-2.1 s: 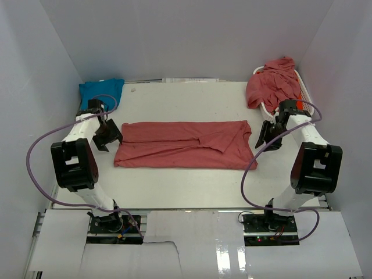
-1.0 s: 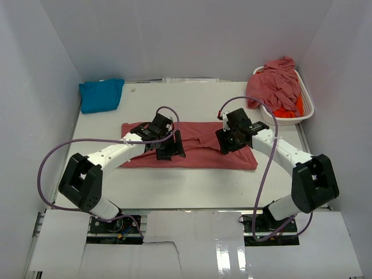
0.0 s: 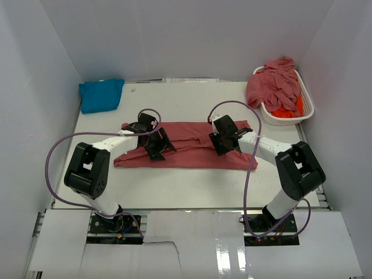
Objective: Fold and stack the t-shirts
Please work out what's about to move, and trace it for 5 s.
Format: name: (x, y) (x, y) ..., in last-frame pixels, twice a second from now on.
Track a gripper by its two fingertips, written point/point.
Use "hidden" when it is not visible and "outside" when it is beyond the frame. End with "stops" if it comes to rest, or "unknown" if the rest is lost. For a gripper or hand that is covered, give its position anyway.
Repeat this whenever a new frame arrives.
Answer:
robot's left gripper: (165, 158)/(176, 150) (164, 161)/(175, 153) (163, 163)/(174, 155) (161, 164)/(173, 156) (160, 167)/(171, 160) (159, 168)/(170, 160) (141, 141)/(152, 132) (124, 143)/(136, 136) (110, 144)/(122, 136) stops
robot's right gripper: (218, 151)/(225, 148) (219, 151)/(222, 149) (218, 144)/(218, 144) (211, 135)/(211, 135) (205, 125)/(209, 123) (207, 123)/(212, 120) (226, 132)/(232, 131) (240, 147)/(247, 149) (240, 147)/(246, 149) (242, 140)/(248, 142) (241, 142)/(244, 143)

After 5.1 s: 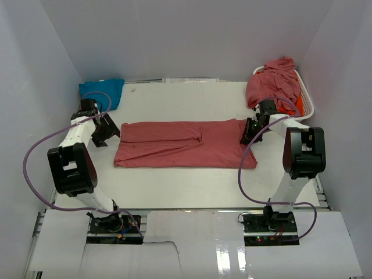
robot's left gripper: (107, 145)/(119, 136) (106, 145)/(118, 137) (108, 143)/(118, 137) (117, 144)/(126, 139) (119, 144)/(123, 142) (118, 147)/(124, 144) (121, 146)/(122, 145) (121, 145)/(121, 145) (120, 145)/(120, 145) (117, 143)/(117, 143) (115, 141)/(115, 141)
robot's right gripper: (241, 142)/(243, 143) (242, 142)/(242, 142) (242, 142)/(242, 142) (242, 142)/(242, 142) (242, 142)/(242, 142) (242, 143)/(242, 143) (242, 143)/(242, 143) (243, 143)/(243, 143) (247, 143)/(247, 143) stops

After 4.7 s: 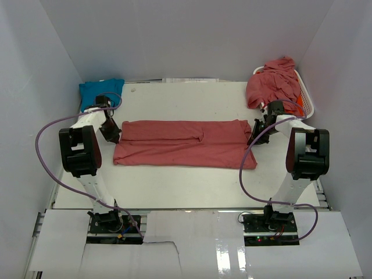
robot's left gripper: (117, 142)/(117, 142) (115, 141)/(116, 140) (109, 142)/(118, 137) (108, 147)/(120, 140) (113, 145)/(125, 137) (142, 114)/(154, 108) (145, 122)/(158, 118) (141, 126)/(154, 124) (140, 127)/(153, 126) (139, 128)/(152, 126) (134, 135)/(148, 132)
robot's right gripper: (249, 144)/(249, 144) (249, 145)/(249, 145) (247, 143)/(253, 145) (244, 139)/(258, 145) (240, 157)/(253, 165) (227, 149)/(243, 151) (223, 154)/(239, 157) (222, 158)/(238, 160) (222, 160)/(238, 162) (220, 154)/(236, 155) (219, 146)/(235, 148)

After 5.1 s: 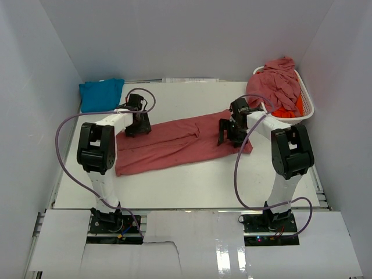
salmon red folded t-shirt: (182, 142) (177, 144) (175, 145) (178, 145) (181, 143) stops
robot's left gripper: (134, 136)/(147, 133) (133, 149)/(146, 145) (135, 161)/(149, 157) (142, 168)/(157, 164) (144, 182)/(159, 176) (143, 156)/(159, 149) (131, 156)/(146, 148) (131, 160)/(146, 153) (131, 164)/(146, 156) (133, 173)/(148, 166) (143, 182)/(158, 176)
robot's right gripper: (219, 144)/(234, 146) (213, 130)/(227, 132) (207, 114)/(220, 115) (204, 107)/(217, 109) (204, 98)/(215, 101) (212, 91)/(225, 95) (216, 117)/(229, 123) (211, 123)/(224, 130) (207, 117)/(220, 123) (204, 113)/(217, 119) (201, 107)/(213, 113)

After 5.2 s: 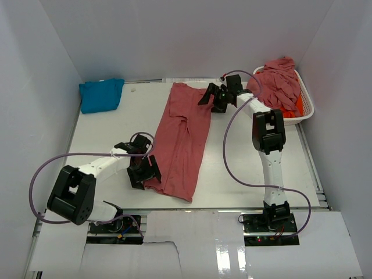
robot's left gripper: (145, 188)/(160, 182) (149, 201)/(165, 194) (161, 197)/(177, 191) (178, 166)/(194, 158) (140, 159)/(154, 148) (138, 177)/(152, 168) (142, 188)/(154, 177) stops
robot's right gripper: (199, 104)/(211, 111) (194, 98)/(204, 105) (188, 97)/(196, 105) (215, 93)/(224, 101) (212, 115)/(225, 120) (210, 184)/(223, 190) (195, 189)/(206, 196) (192, 188)/(201, 193) (191, 186)/(201, 192) (196, 189)/(199, 191) (196, 191)/(197, 191)

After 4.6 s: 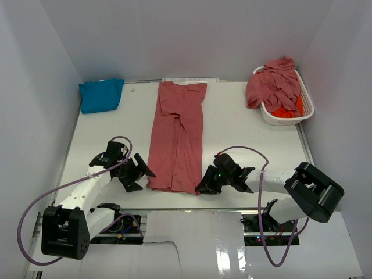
robot's left gripper: (143, 187)/(155, 176) (142, 188)/(154, 176) (141, 193)/(152, 182) (144, 187)/(152, 173) (146, 192)/(149, 178) (146, 196)/(148, 184) (148, 194)/(149, 183) (149, 184)/(149, 184) (145, 183)/(145, 183) (145, 195)/(145, 193) (138, 192)/(141, 180)

